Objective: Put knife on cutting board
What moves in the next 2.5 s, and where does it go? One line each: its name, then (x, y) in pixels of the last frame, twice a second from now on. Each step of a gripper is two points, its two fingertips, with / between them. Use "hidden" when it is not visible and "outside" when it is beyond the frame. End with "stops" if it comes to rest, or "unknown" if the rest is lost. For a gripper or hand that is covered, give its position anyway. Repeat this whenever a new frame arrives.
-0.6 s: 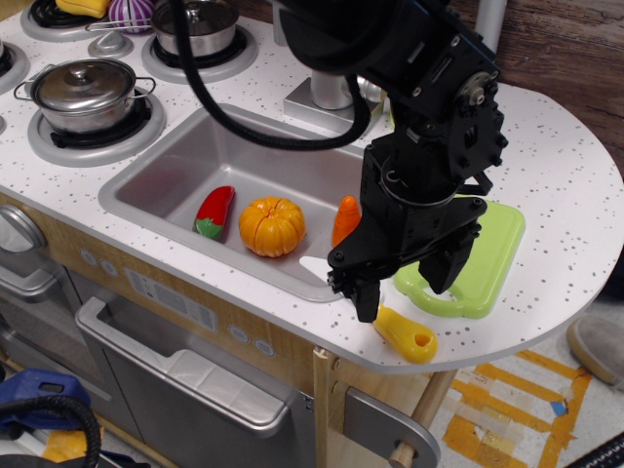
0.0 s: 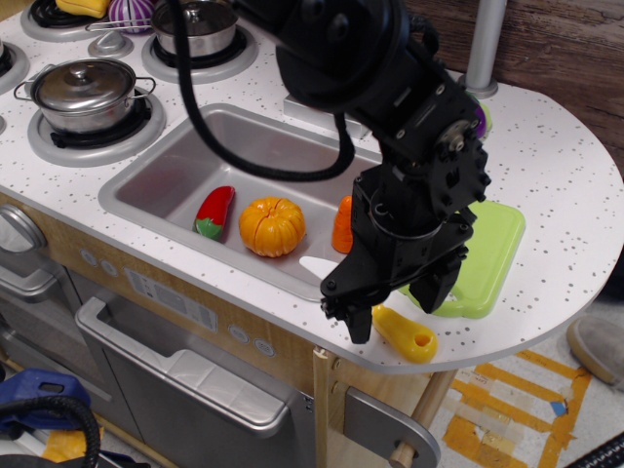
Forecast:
toy knife with yellow handle: (371, 309) (372, 309) (373, 308) (370, 308) (407, 271) (447, 242)
black robot gripper: (360, 341)/(429, 311) (366, 340)/(419, 315) (372, 340)/(409, 318) (367, 340)/(403, 323) (397, 302)/(437, 290) (432, 272)/(474, 263)

